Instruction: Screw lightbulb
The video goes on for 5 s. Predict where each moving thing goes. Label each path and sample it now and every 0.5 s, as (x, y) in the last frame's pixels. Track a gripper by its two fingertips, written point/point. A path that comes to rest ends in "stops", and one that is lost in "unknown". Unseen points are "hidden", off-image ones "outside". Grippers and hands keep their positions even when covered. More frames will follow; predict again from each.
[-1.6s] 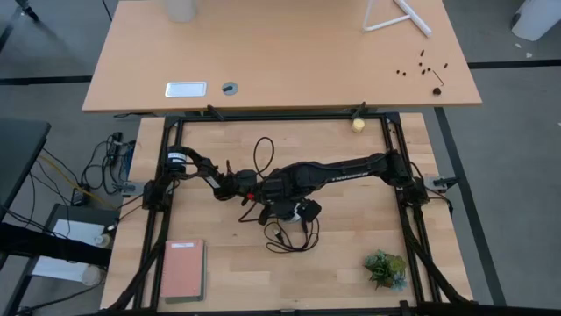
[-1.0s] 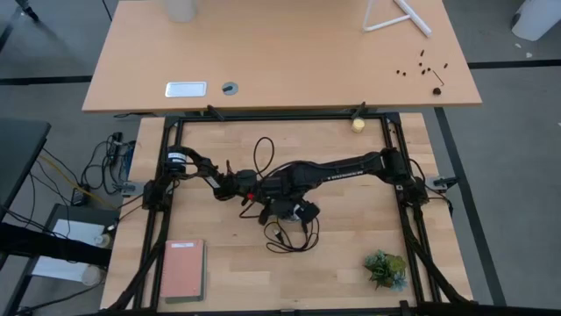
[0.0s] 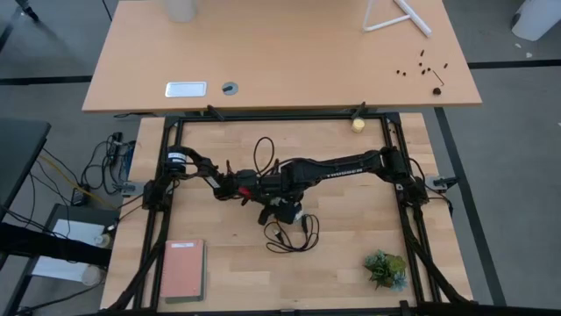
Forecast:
robot's right gripper: (287, 209)/(291, 195) (282, 205)/(296, 200) (281, 202)/(296, 197) (280, 200)/(295, 191) (282, 207)/(290, 187) (296, 209)/(278, 194) (301, 206)/(282, 196) (298, 204)/(286, 195) (293, 207)/(287, 193) (287, 209)/(292, 195) (284, 206)/(296, 198)

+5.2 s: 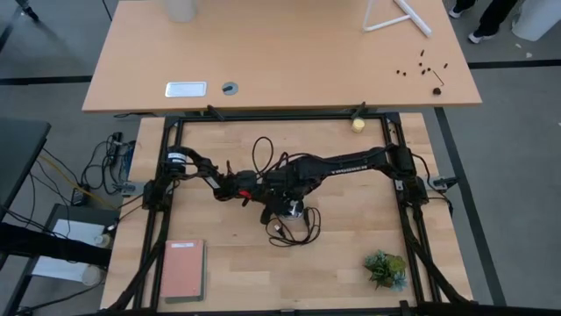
robot's right gripper: (284, 207)/(296, 199) (286, 213)/(292, 196) (293, 211)/(286, 192) (291, 207)/(281, 189) (296, 204)/(279, 191) (298, 201)/(281, 190) (295, 202)/(285, 192) (292, 207)/(288, 192) (288, 208)/(292, 193) (286, 208)/(296, 197) (286, 208)/(301, 201)

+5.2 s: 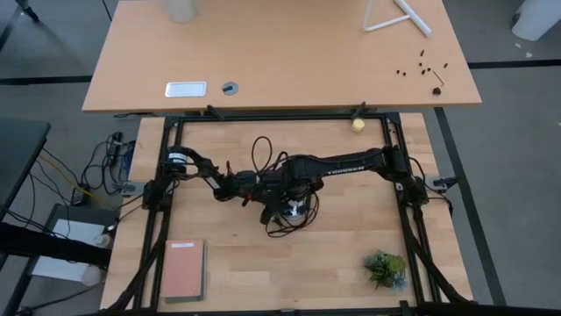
robot's left gripper: (295, 197)/(293, 206) (295, 196)/(294, 205) (295, 196)/(294, 206) (295, 196)/(294, 205) (295, 196)/(293, 206) (295, 196)/(293, 206) (294, 196)/(291, 211) (286, 193)/(283, 208) (275, 183)/(273, 200) (274, 182)/(274, 199) (266, 182)/(268, 199)
robot's right gripper: (285, 207)/(300, 199) (283, 207)/(298, 193) (283, 204)/(301, 193) (283, 203)/(302, 194) (299, 213)/(314, 197) (308, 210)/(320, 192) (319, 210)/(333, 194) (314, 201)/(328, 187) (318, 197)/(335, 184) (313, 201)/(322, 184) (306, 196)/(312, 178)

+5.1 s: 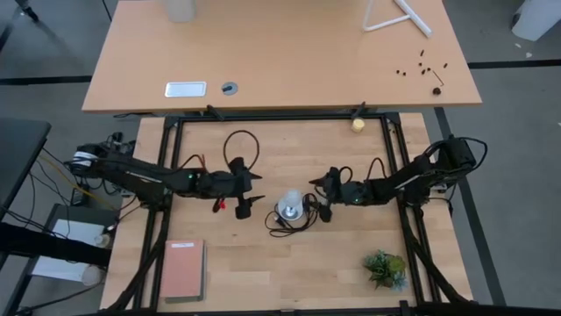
robot's left gripper: (264, 178)/(267, 196) (249, 181)/(252, 195) (233, 174)/(237, 184) (235, 177)/(238, 188) (236, 179)/(239, 190) (237, 179)/(239, 190) (237, 179)/(239, 189) (244, 190)/(245, 201) (264, 194)/(264, 207) (282, 198)/(283, 211) (289, 192)/(291, 204)
robot's right gripper: (304, 199)/(310, 180) (311, 195)/(314, 177) (322, 189)/(326, 173) (321, 186)/(326, 170) (320, 182)/(325, 170) (320, 177)/(327, 167) (322, 170)/(330, 162) (308, 181)/(314, 170) (307, 193)/(316, 178) (311, 189)/(321, 174) (312, 191)/(322, 176)

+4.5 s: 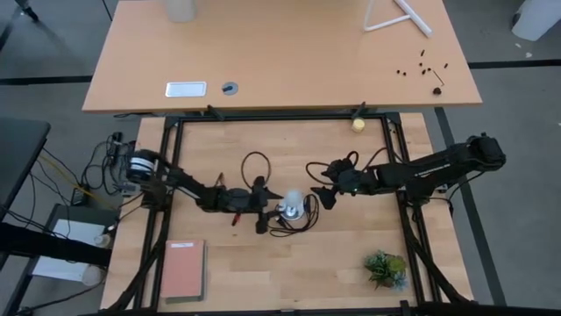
white light bulb: (294, 198) (295, 190) (296, 184) (297, 182) (301, 177) (303, 175) hidden hidden hidden hidden hidden
silver lamp base: (291, 209) (293, 201) (294, 195) (295, 192) (298, 188) (302, 187) stops
robot's left gripper: (282, 198)/(283, 211) (289, 192)/(291, 204) (289, 179)/(291, 191) (294, 179)/(295, 191) (295, 174)/(296, 186) (300, 176)/(301, 188) (302, 176)/(303, 188) stops
robot's right gripper: (311, 189)/(321, 174) (312, 191)/(322, 176) (313, 184)/(324, 169) (312, 182)/(323, 166) (312, 179)/(323, 162) (314, 180)/(325, 163) (313, 177)/(329, 164) (295, 178)/(315, 170) (295, 182)/(316, 176) (295, 185)/(315, 178) (294, 179)/(313, 171)

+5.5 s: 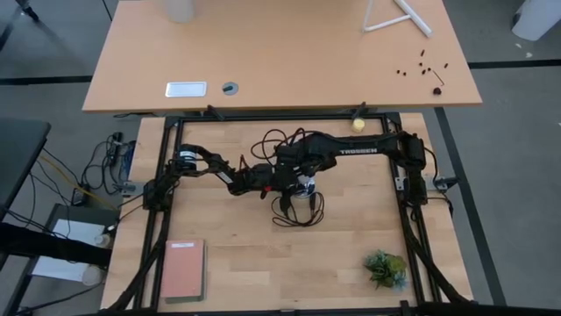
robot's right gripper: (295, 177)/(313, 170) (294, 182)/(311, 176) (296, 179)/(310, 173) (301, 182)/(304, 169) (308, 181)/(302, 168) (300, 189)/(309, 170) (294, 183)/(311, 172) (293, 179)/(307, 173) (300, 184)/(306, 170) (310, 180)/(300, 168) (304, 184)/(310, 164)

